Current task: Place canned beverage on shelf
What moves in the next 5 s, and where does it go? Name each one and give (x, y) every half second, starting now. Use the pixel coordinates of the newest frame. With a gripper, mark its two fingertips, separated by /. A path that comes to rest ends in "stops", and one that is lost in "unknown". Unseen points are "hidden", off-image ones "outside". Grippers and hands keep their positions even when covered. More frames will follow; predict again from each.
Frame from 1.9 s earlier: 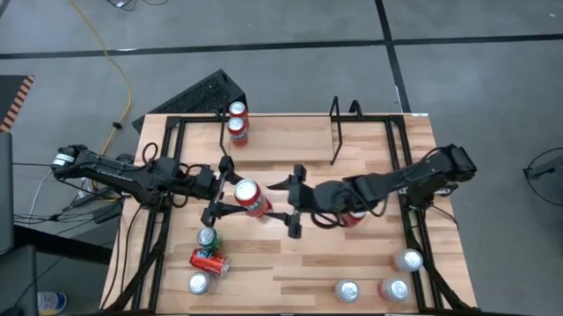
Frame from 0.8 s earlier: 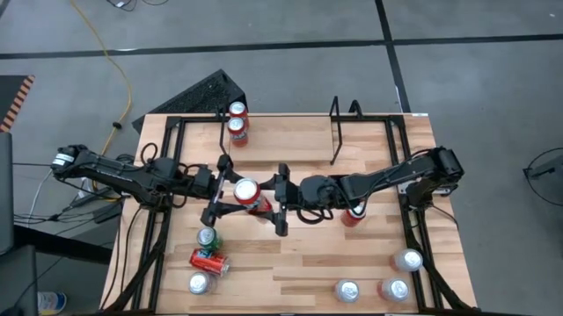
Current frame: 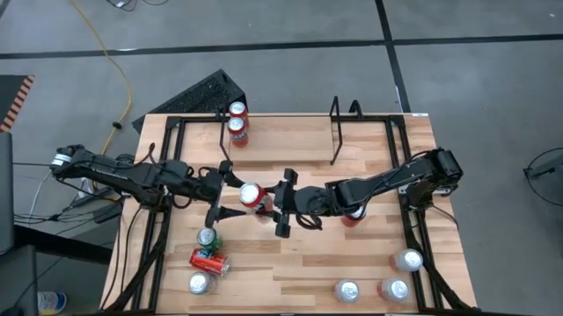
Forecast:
red soda can: (256, 198) (259, 200) (256, 202) (256, 204) (255, 207) (254, 209) (253, 212) stops
robot's left gripper: (252, 188)/(247, 212) (244, 183)/(241, 207) (245, 190)/(241, 213) (252, 193)/(248, 215) (254, 193)/(250, 217) (252, 195)/(248, 218) (255, 202)/(250, 224) stops
robot's right gripper: (257, 208)/(260, 192) (262, 211)/(265, 196) (262, 214)/(264, 199) (261, 216)/(263, 201) (261, 217)/(263, 202) stops

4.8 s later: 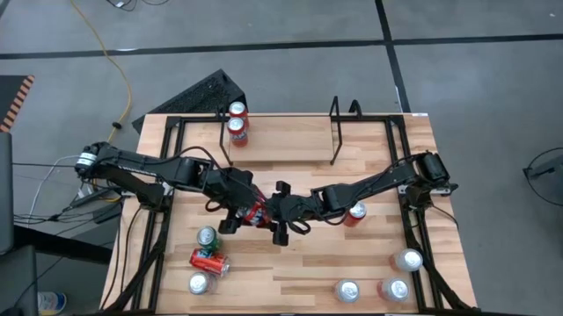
red soda can: (252, 214) (254, 214) (255, 214) (254, 212) (252, 211) (252, 209) (252, 206) (252, 206) (253, 204) (239, 174) (234, 149)
robot's left gripper: (258, 205)/(252, 226) (256, 207)/(249, 229) (256, 204)/(249, 227) (256, 199)/(251, 221) (255, 200)/(251, 219) (255, 198)/(251, 217) (253, 194)/(249, 212) (252, 193)/(248, 211) (250, 189)/(246, 208) (235, 155)/(233, 174) (231, 138)/(228, 157)
robot's right gripper: (261, 221)/(262, 207) (261, 221)/(262, 206) (262, 221)/(263, 206) (261, 220)/(263, 205) (260, 220)/(261, 205) (262, 222)/(264, 204) (264, 220)/(266, 202) (263, 221)/(264, 202) (269, 228)/(271, 204) (279, 231)/(281, 208) (281, 231)/(283, 208)

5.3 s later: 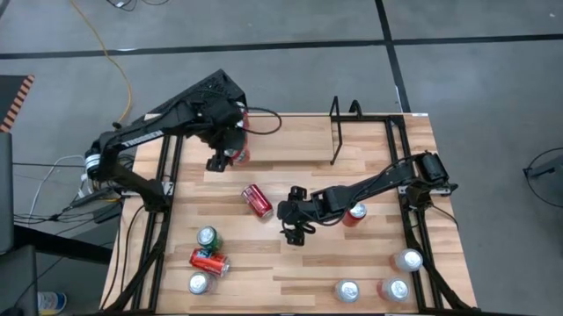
robot's left gripper: (236, 141)/(232, 159) (238, 140)/(234, 156) (239, 137)/(236, 152) (240, 137)/(237, 152) (239, 137)/(235, 151) (239, 136)/(236, 150) (239, 137)/(235, 151) (237, 134)/(234, 151) (235, 132)/(234, 150) (233, 130)/(232, 149) (233, 127)/(233, 146)

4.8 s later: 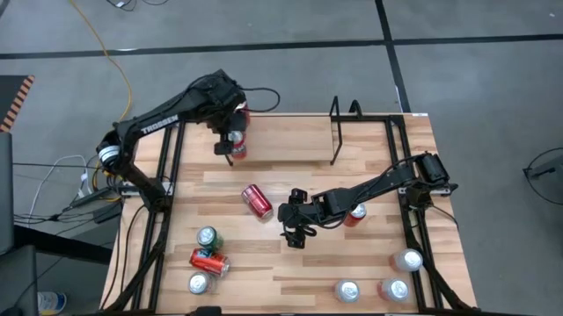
robot's left gripper: (232, 126)/(232, 146) (234, 130)/(234, 151) (229, 171)/(227, 196) (229, 206)/(230, 234) (243, 231)/(244, 255) (235, 236)/(240, 261) (234, 235)/(240, 260) (236, 233)/(242, 257) (240, 247)/(242, 274) (233, 265)/(231, 294) (232, 257)/(231, 285)
robot's right gripper: (281, 234)/(283, 212) (280, 234)/(282, 211) (267, 231)/(270, 208) (264, 212)/(275, 192) (257, 237)/(264, 215) (238, 254)/(242, 232) (234, 254)/(236, 229) (237, 257)/(239, 231) (237, 259)/(239, 233) (238, 249)/(245, 224) (243, 242)/(251, 218)

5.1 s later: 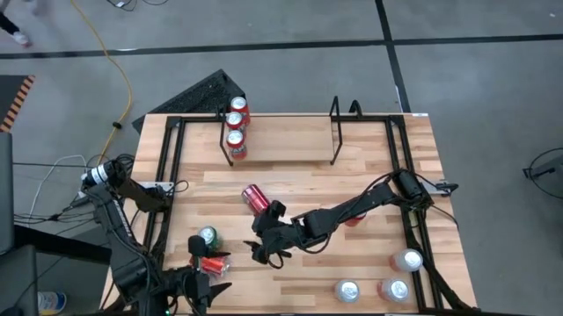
robot's left gripper: (233, 256)/(233, 284) (233, 245)/(233, 270) (227, 236)/(222, 264) (231, 250)/(224, 278) (234, 249)/(225, 278) (246, 254)/(227, 278) (243, 234)/(229, 261) (231, 224)/(216, 251) (231, 223)/(216, 250) (234, 216)/(222, 244) (240, 223)/(228, 251)
robot's right gripper: (244, 239)/(254, 216) (253, 223)/(261, 198) (265, 198)/(277, 177) (266, 186)/(277, 166) (268, 198)/(277, 175) (293, 210)/(302, 187) (281, 213)/(291, 190) (307, 214)/(317, 192) (339, 229)/(351, 207) (340, 272)/(350, 248) (340, 289)/(350, 264)

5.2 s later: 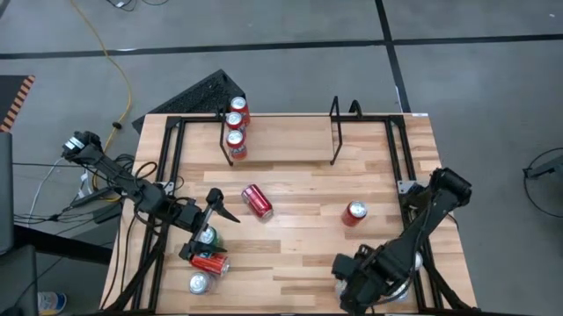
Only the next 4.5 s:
robot's right gripper: (345, 298)/(353, 273) (346, 292)/(352, 265) (346, 256)/(355, 232) (343, 221)/(351, 196) (352, 205)/(364, 183) (352, 213)/(361, 191) (352, 210)/(360, 188) (352, 213)/(360, 191) (346, 213)/(354, 191) (348, 219)/(355, 198)

